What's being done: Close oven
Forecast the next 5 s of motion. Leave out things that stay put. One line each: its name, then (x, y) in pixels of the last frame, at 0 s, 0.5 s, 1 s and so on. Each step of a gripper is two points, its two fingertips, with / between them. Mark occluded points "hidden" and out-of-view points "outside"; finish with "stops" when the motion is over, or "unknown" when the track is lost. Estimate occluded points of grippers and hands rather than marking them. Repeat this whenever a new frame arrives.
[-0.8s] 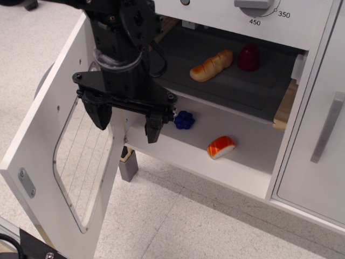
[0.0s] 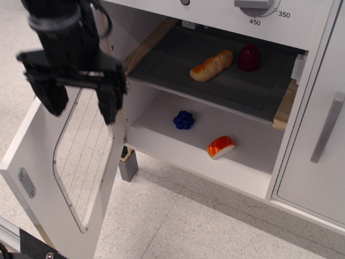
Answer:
white oven door with window: (69, 150) (74, 149) (78, 148) (90, 146) (131, 136) (160, 128) (172, 123) (172, 123) (172, 123) (178, 119) (189, 109)
black robot gripper: (57, 115)/(109, 124) (52, 117)/(106, 125) (46, 119)/(104, 125) (55, 120)/(113, 123) (120, 117)/(171, 110) (171, 110)/(216, 95) (190, 99)/(238, 80) (161, 117)/(213, 110) (144, 144)/(192, 153) (167, 142)/(208, 156) (198, 125)/(239, 137)

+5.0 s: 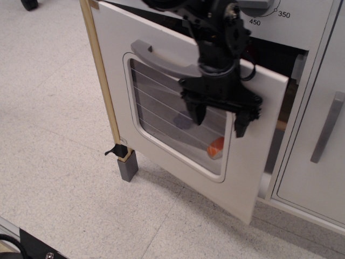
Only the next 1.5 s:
white oven door with window: (189, 109) (192, 105) (195, 101) (198, 97)
black robot gripper: (198, 125)/(239, 137) (200, 120)/(240, 132) (201, 115)/(241, 127) (203, 111)/(242, 122)

